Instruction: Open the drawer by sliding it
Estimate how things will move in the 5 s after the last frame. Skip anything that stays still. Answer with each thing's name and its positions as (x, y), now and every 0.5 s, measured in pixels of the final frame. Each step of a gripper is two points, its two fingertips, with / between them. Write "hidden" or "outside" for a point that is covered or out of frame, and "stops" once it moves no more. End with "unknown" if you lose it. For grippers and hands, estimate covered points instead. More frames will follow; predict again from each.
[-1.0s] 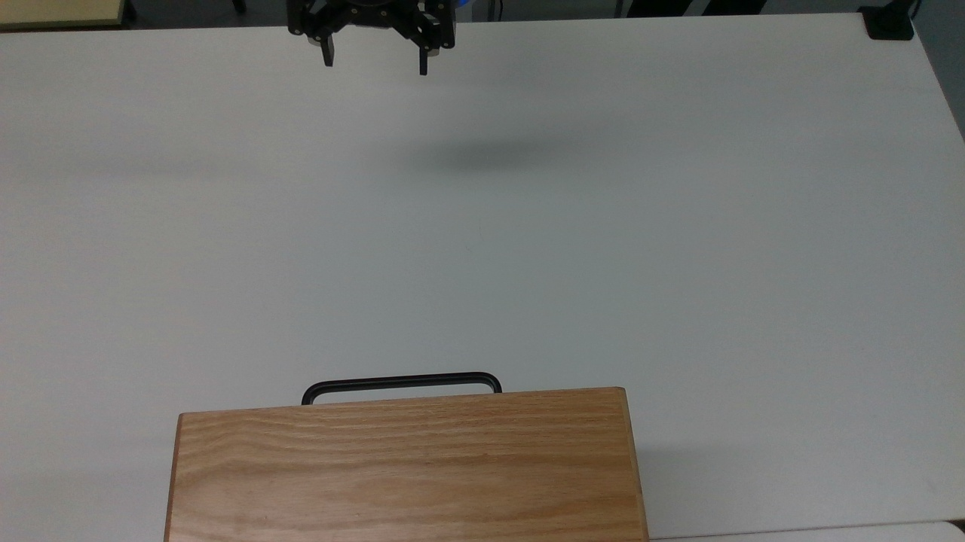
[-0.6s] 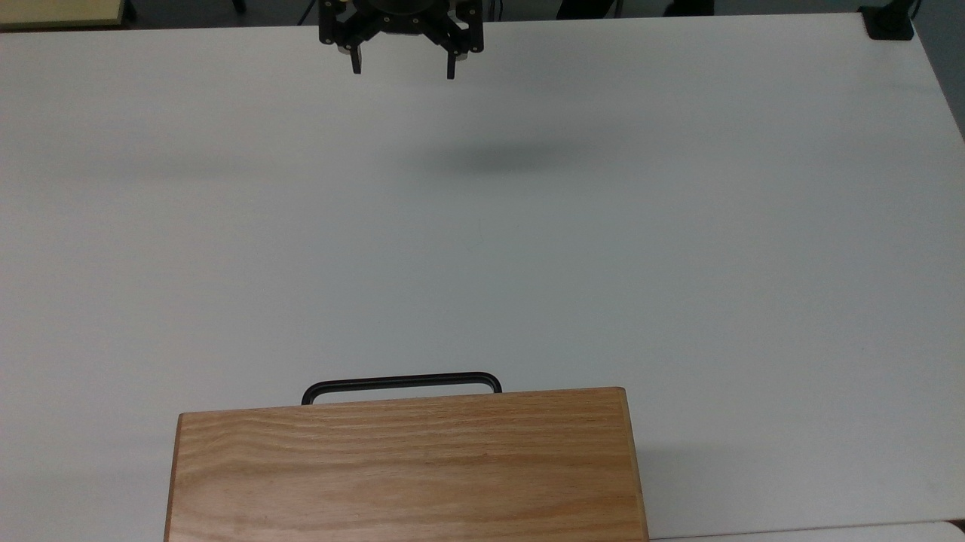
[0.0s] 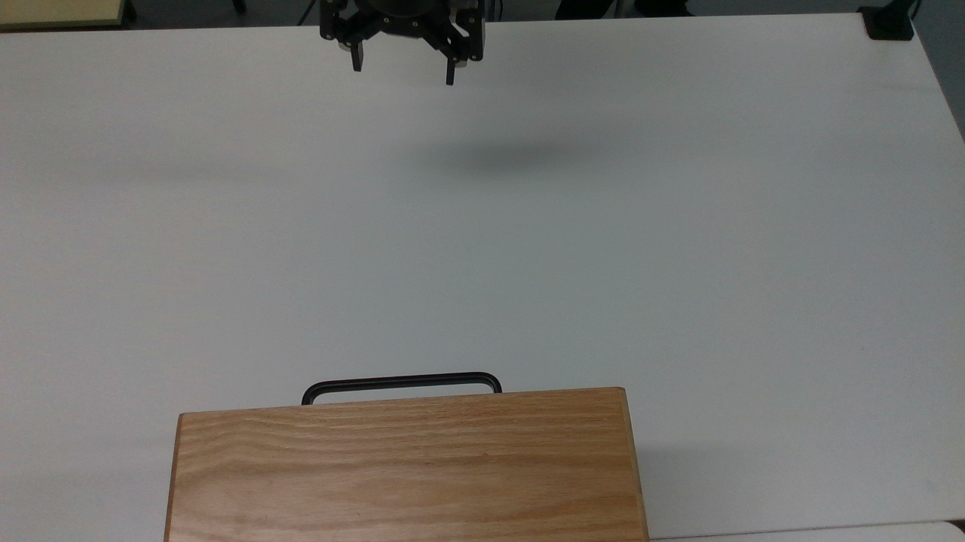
wooden drawer with black handle: (410, 510) (410, 510) (410, 510) (410, 510) (410, 510) (410, 510) (410, 510) (410, 510) (410, 484) (408, 406) (407, 335)
gripper: (363, 65)/(446, 78) (379, 113)/(445, 155) (407, 198)/(437, 248) (419, 277)/(426, 319) (391, 329)/(382, 360) (389, 370)/(383, 383) (393, 382)/(387, 395) (393, 387)/(391, 393) (395, 360)/(393, 365) (396, 271)/(394, 275) (396, 200)/(393, 205)

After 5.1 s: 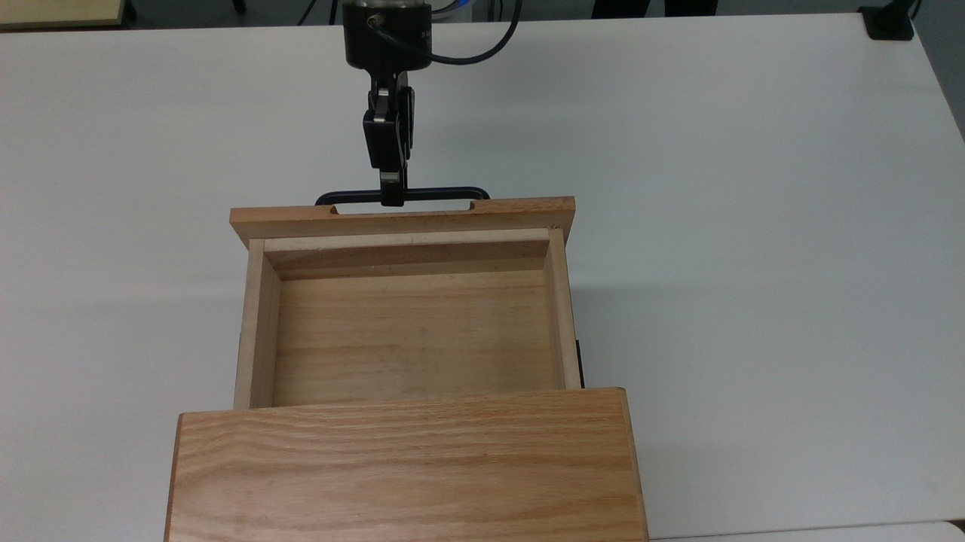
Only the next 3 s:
gripper: (396, 197)/(393, 203) (381, 66)/(355, 88) outside/(396, 12) outside (352, 13)/(435, 9) (357, 52)/(438, 46) (350, 60)/(433, 63)

